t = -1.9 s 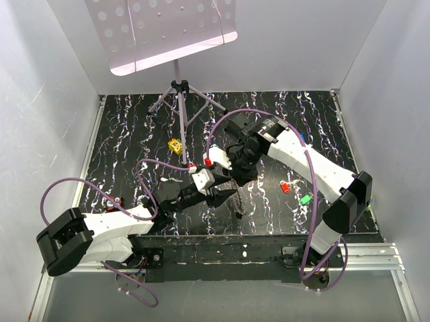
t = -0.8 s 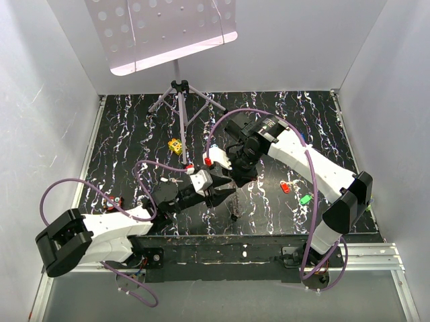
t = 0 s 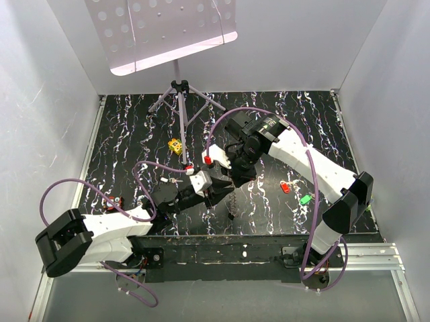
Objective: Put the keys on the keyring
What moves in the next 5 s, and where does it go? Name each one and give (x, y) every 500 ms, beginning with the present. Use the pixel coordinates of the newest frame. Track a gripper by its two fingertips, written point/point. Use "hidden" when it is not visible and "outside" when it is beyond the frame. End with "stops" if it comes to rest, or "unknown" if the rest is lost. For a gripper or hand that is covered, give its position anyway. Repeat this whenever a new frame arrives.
large metal keyring: (232, 196) (232, 198) (222, 201) (224, 197) (225, 196) (225, 196) (226, 196) (231, 198) (232, 201) (232, 202) (227, 205)
key with black tag: (230, 216) (231, 218) (221, 221) (225, 219) (226, 218) (225, 218) (226, 218) (234, 220) (232, 224) (232, 224) (225, 227)
robot's left gripper: (232, 184)/(233, 187) (232, 187)/(232, 187) (220, 186)/(220, 186) (222, 185)/(222, 185) (222, 184)/(222, 184) (222, 184)/(222, 184) (219, 179)/(223, 188) (210, 177)/(220, 197) (228, 187)/(233, 198) (235, 191)/(236, 194) (235, 194)/(235, 194)
robot's right gripper: (236, 187)/(236, 187) (236, 188)/(235, 182) (251, 196)/(245, 177) (234, 187)/(230, 178) (229, 187)/(226, 180) (226, 186)/(225, 184) (226, 185)/(226, 185) (233, 190)/(233, 190) (237, 195)/(237, 195) stops

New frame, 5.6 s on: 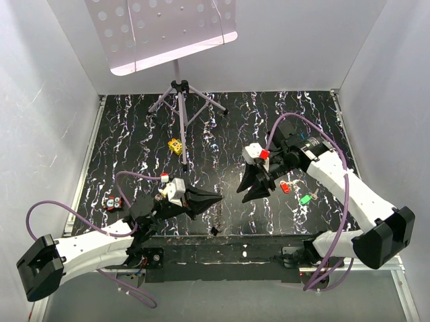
large metal keyring: (219, 209) (224, 203) (225, 189) (223, 191) (216, 194) (219, 195) (220, 195) (220, 195) (220, 195) (226, 173) (222, 174)
key with black tag: (214, 231) (222, 224) (222, 208) (216, 213) (209, 215) (213, 216) (215, 216) (215, 216) (215, 215) (221, 196) (218, 198)
key with red tag: (287, 186) (287, 186) (287, 186) (287, 186) (287, 186) (287, 186) (287, 186) (285, 185) (273, 173) (271, 141) (251, 176)
robot's left gripper: (221, 196)/(221, 196) (222, 195)/(222, 195) (223, 177)/(223, 177) (218, 182)/(218, 182) (218, 184)/(218, 184) (218, 185)/(218, 185) (218, 185)/(218, 185) (218, 185)/(218, 185) (218, 184)/(218, 184) (230, 161)/(230, 161) (223, 163)/(223, 163)
robot's right gripper: (241, 201)/(236, 192) (253, 182)/(252, 171) (277, 175)/(282, 171) (285, 176)/(289, 175) (282, 177)/(285, 176) (279, 181)/(282, 180) (280, 180)/(282, 180) (280, 181)/(280, 181) (277, 170)/(277, 170) (274, 129)/(274, 129) (250, 178)/(250, 178)

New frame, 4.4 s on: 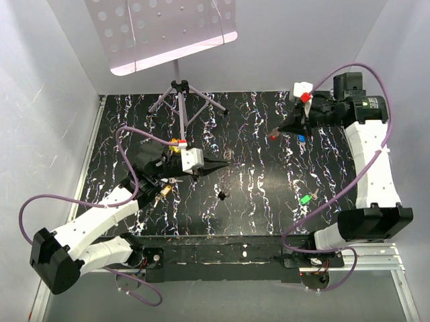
key with black tag: (222, 195) (216, 198) (231, 197) (230, 200) (232, 199) (233, 197) (232, 197) (234, 198) (234, 200) (229, 199) (221, 202)
key with red tag: (274, 135) (252, 176) (244, 176) (235, 173) (231, 171) (231, 170) (230, 168) (230, 169) (232, 170) (228, 167) (227, 170)
robot's right gripper: (277, 129)/(277, 129) (252, 173)/(252, 173) (242, 173)/(242, 173) (235, 168)/(235, 168) (232, 166)/(232, 166) (231, 164)/(231, 164) (231, 162)/(231, 162) (231, 164)/(231, 164) (233, 164)/(233, 164) (232, 167)/(232, 164) (238, 174)/(235, 160)

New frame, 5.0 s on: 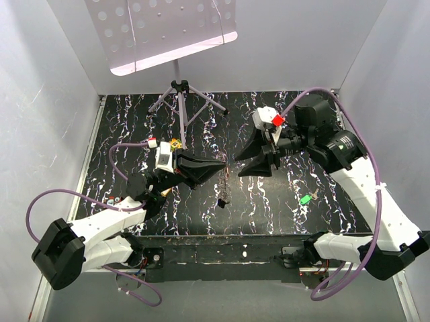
large metal keyring: (224, 176) (224, 177) (222, 176) (221, 174) (223, 176) (232, 180) (239, 178) (237, 175) (240, 176) (243, 179) (239, 181)
key with black tag: (221, 203) (216, 202) (212, 200) (214, 199) (218, 201) (232, 204) (241, 202) (238, 197) (239, 200) (243, 205) (238, 205)
key with red tag: (226, 170) (228, 172) (227, 171) (226, 169) (228, 172) (236, 174) (245, 174) (245, 173) (246, 173) (244, 174) (241, 175)
robot's left gripper: (224, 163)/(224, 163) (225, 164)/(225, 164) (224, 161)/(224, 161) (223, 159)/(223, 159) (220, 159)/(220, 162) (214, 154)/(221, 177) (223, 162)/(227, 183) (234, 162)/(236, 170) (239, 163)/(240, 168) (240, 169)/(240, 169) (234, 174)/(234, 174)
robot's right gripper: (237, 174)/(234, 159) (230, 171)/(227, 160) (227, 167)/(226, 162) (224, 162)/(224, 162) (225, 164)/(225, 164) (232, 173)/(232, 173) (243, 167)/(243, 167) (244, 167)/(244, 167) (243, 168)/(243, 168) (243, 168)/(243, 168) (245, 171)/(243, 161)

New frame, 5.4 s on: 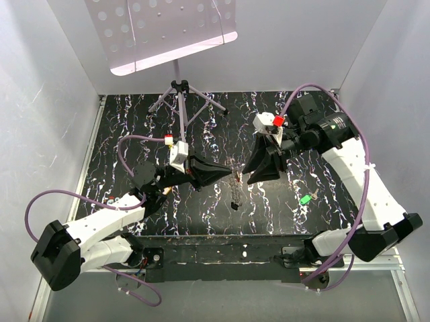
key with black tag: (234, 206) (225, 203) (220, 205) (226, 205) (227, 205) (220, 203) (229, 205) (233, 206) (224, 204) (229, 203) (237, 201)
robot's left gripper: (231, 170)/(231, 170) (230, 169)/(230, 169) (230, 168)/(230, 168) (231, 167)/(231, 167) (230, 165)/(230, 165) (230, 164)/(230, 164) (231, 164)/(231, 164) (232, 165)/(232, 165) (227, 158)/(231, 176) (225, 154)/(231, 176) (235, 167)/(238, 179)
robot's right gripper: (246, 182)/(242, 173) (244, 174)/(240, 166) (240, 168)/(238, 164) (238, 167)/(238, 167) (236, 170)/(236, 170) (236, 172)/(235, 170) (236, 171)/(235, 168) (234, 171)/(234, 169) (236, 170)/(236, 170) stops

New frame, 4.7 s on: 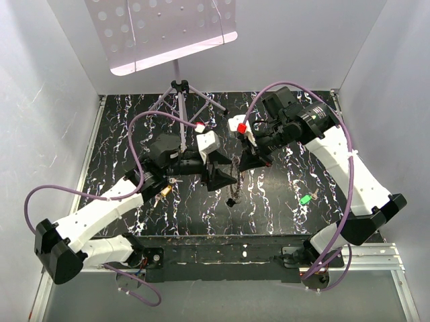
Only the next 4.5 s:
robot's left gripper: (232, 164)/(236, 179) (236, 168)/(238, 176) (236, 166)/(238, 172) (238, 168)/(238, 171) (237, 172)/(237, 172) (233, 168)/(233, 168) (233, 164)/(233, 164) (234, 163)/(234, 163) (234, 163)/(234, 163) (230, 157)/(234, 170)
robot's right gripper: (238, 170)/(238, 170) (239, 169)/(239, 169) (239, 170)/(239, 170) (238, 170)/(238, 170) (240, 173)/(238, 166) (248, 175)/(245, 166) (246, 171)/(242, 162) (240, 167)/(237, 160) (237, 165)/(236, 162) (236, 164)/(236, 164)

